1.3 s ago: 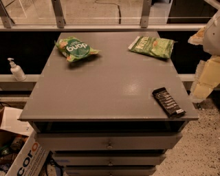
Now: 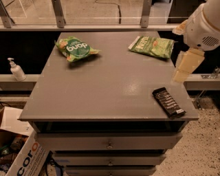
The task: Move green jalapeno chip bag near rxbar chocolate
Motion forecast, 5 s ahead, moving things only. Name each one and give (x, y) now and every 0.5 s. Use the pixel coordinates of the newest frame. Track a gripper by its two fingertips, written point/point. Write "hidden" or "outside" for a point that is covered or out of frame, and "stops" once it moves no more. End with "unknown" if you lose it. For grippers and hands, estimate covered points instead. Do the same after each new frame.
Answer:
robot gripper with yellow fingers: (176, 83)/(174, 31) (171, 75)/(171, 28) (166, 67)/(169, 24) (161, 63)/(167, 26) (157, 67)/(166, 38) (154, 69)/(167, 48) (161, 61)/(175, 47) (165, 52)/(178, 43) (162, 50)/(175, 43) (157, 53)/(169, 46) (155, 55)/(166, 48)

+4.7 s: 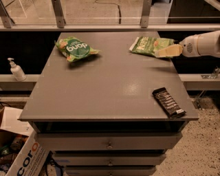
green Kettle jalapeno chip bag: (153, 47) (153, 47) (152, 47) (152, 47) (151, 47) (150, 49) (149, 58) (148, 67) (150, 75) (154, 79) (154, 79)
dark chocolate rxbar: (168, 102) (168, 102) (168, 102) (168, 102) (168, 102) (168, 102) (168, 102) (168, 102) (168, 102) (170, 107) (171, 109)
robot gripper with yellow fingers: (156, 54)/(167, 47) (154, 56)/(165, 49) (157, 55)/(164, 50) (161, 53)/(163, 50) (163, 50)/(163, 48) (163, 51)/(164, 49) (164, 60)/(166, 58) (165, 70)/(168, 66) (169, 80)/(172, 76) (174, 84)/(176, 79) (175, 82)/(177, 77)

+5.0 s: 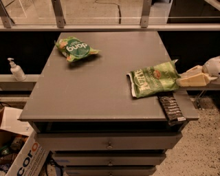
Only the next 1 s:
robot gripper with yellow fingers: (175, 82)/(177, 77) (178, 82)/(178, 73) (187, 89)/(180, 65)

